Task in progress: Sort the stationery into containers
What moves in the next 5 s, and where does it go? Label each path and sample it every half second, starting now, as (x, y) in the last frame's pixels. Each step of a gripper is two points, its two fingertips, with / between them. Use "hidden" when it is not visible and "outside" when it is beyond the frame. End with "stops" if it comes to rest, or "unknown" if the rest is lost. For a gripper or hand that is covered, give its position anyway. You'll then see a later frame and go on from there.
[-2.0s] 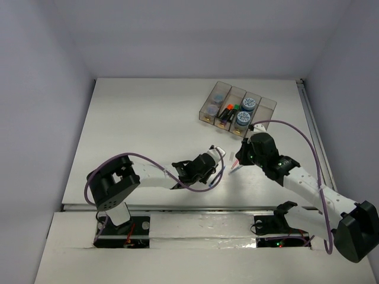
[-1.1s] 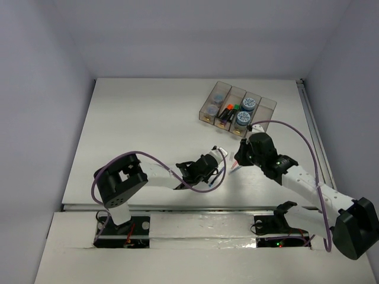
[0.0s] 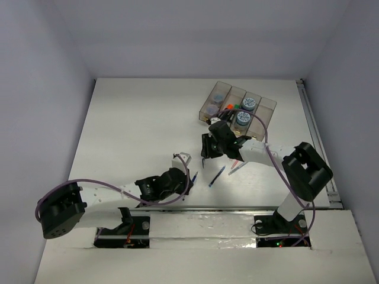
dark blue ballpoint pen: (190, 186) (189, 187) (189, 187) (189, 186) (191, 181) (195, 167) stops
pen cap with dark clip: (203, 163) (203, 163) (203, 163) (204, 161) (203, 153) (200, 146) stops
left gripper: (189, 183)/(193, 185) (188, 185)/(191, 186) (188, 185)/(191, 186) (188, 184)/(191, 185) (189, 178)/(193, 180) (194, 165)/(198, 166) (195, 163)/(199, 164) stops
right gripper: (201, 156)/(208, 157) (200, 160)/(206, 161) (201, 161)/(205, 162) (202, 160)/(206, 160) (203, 151)/(205, 153) (200, 141)/(202, 144) stops

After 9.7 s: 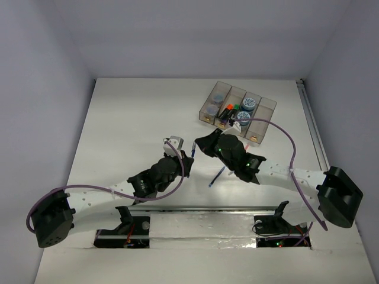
dark blue ballpoint pen: (191, 161) (189, 160) (188, 158) (189, 155) (193, 152) (230, 129) (265, 115) (270, 113) (264, 115) (262, 123) (261, 126)
pen cap with dark clip: (194, 144) (193, 144) (192, 143) (194, 140) (196, 138) hidden (283, 100) (276, 100) (270, 103) (265, 115) (263, 121)
left gripper: (191, 158)/(194, 159) (188, 158)/(192, 159) (187, 156)/(191, 158) (189, 153)/(192, 154) (192, 151)/(195, 152) (228, 130)/(232, 132) (263, 115)/(267, 117) (269, 111)/(272, 113) (263, 113)/(266, 115) (260, 118)/(265, 120) (250, 125)/(256, 128)
right gripper: (195, 140)/(197, 143) (193, 140)/(195, 143) (192, 141)/(194, 144) (190, 143)/(196, 150) (198, 139)/(205, 151) (242, 133)/(245, 148) (269, 134)/(269, 152) (274, 137)/(275, 157) (274, 139)/(275, 159) stops

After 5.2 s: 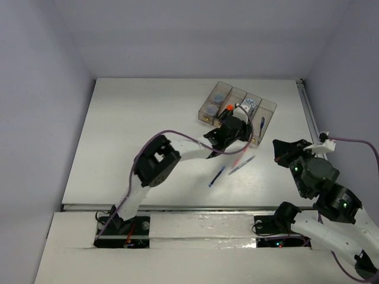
pale blue pen: (242, 165) (242, 165) hidden hidden hidden hidden (228, 161) (218, 160) (210, 163) (216, 154) (235, 134)
left gripper: (245, 128)/(251, 131) (233, 156)/(239, 160) (243, 158)/(248, 163) (242, 161)/(247, 166) (243, 162)/(246, 165) (238, 161)/(241, 164) (228, 159)/(231, 162) (218, 158)/(221, 161) (209, 161)/(212, 163) (215, 151)/(218, 153) (235, 130)/(238, 133)
right gripper: (273, 140)/(275, 161) (264, 144)/(265, 163) (265, 147)/(267, 164) (267, 148)/(268, 166) (266, 149)/(268, 166) (266, 148)/(267, 166) (262, 146)/(263, 164) (256, 144)/(257, 162) (252, 145)/(254, 162) (252, 146)/(255, 162) (257, 146)/(259, 163)

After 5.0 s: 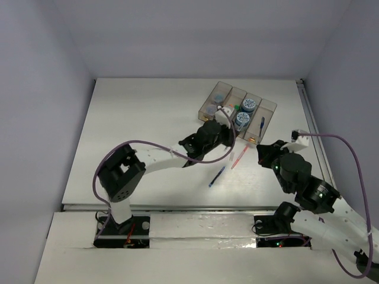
pale blue pen: (235, 134) (258, 120) (267, 115) hidden (259, 131) (259, 131) (259, 131) (259, 131) (259, 131) (259, 131) hidden
blue highlighter pen: (217, 176) (217, 176) (217, 176) (217, 176) (217, 176) (217, 176) (217, 176) (217, 176) (217, 176) hidden (200, 167)
left gripper: (235, 130)/(238, 133) (261, 115)/(264, 117) (268, 111)/(271, 113) (263, 113)/(267, 118) (243, 112)/(249, 116) (200, 157)/(205, 160) (216, 169)/(222, 172) (216, 172)/(221, 175) (218, 172)/(221, 175) (217, 171)/(220, 174) (204, 166)/(207, 168)
right gripper: (257, 146)/(259, 163) (264, 144)/(266, 163) (262, 145)/(265, 164) (262, 145)/(265, 165) (261, 146)/(265, 165) (247, 150)/(250, 167) (244, 150)/(247, 166) (243, 150)/(247, 166) (242, 150)/(246, 166) (242, 153)/(244, 166) (238, 157)/(243, 163)

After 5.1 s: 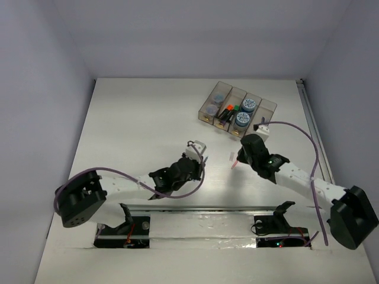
blue highlighter pen: (200, 167) (197, 164) (201, 166) (202, 167) (204, 168) (204, 160) (202, 158) stops
clear highlighter cap: (232, 156) hidden hidden hidden hidden (215, 134) (208, 138) stops
left gripper: (200, 164)/(203, 166) (198, 159)/(202, 161) (202, 161)/(206, 163) (203, 162)/(207, 164) (205, 161)/(208, 164) (204, 155)/(208, 157) (202, 152)/(205, 154) stops
right gripper: (237, 157)/(243, 163) (229, 158)/(236, 160) (228, 157)/(233, 159) (227, 152)/(230, 154) (222, 135)/(224, 139) (214, 129)/(216, 133) (207, 133)/(210, 136) (206, 135)/(208, 138) stops

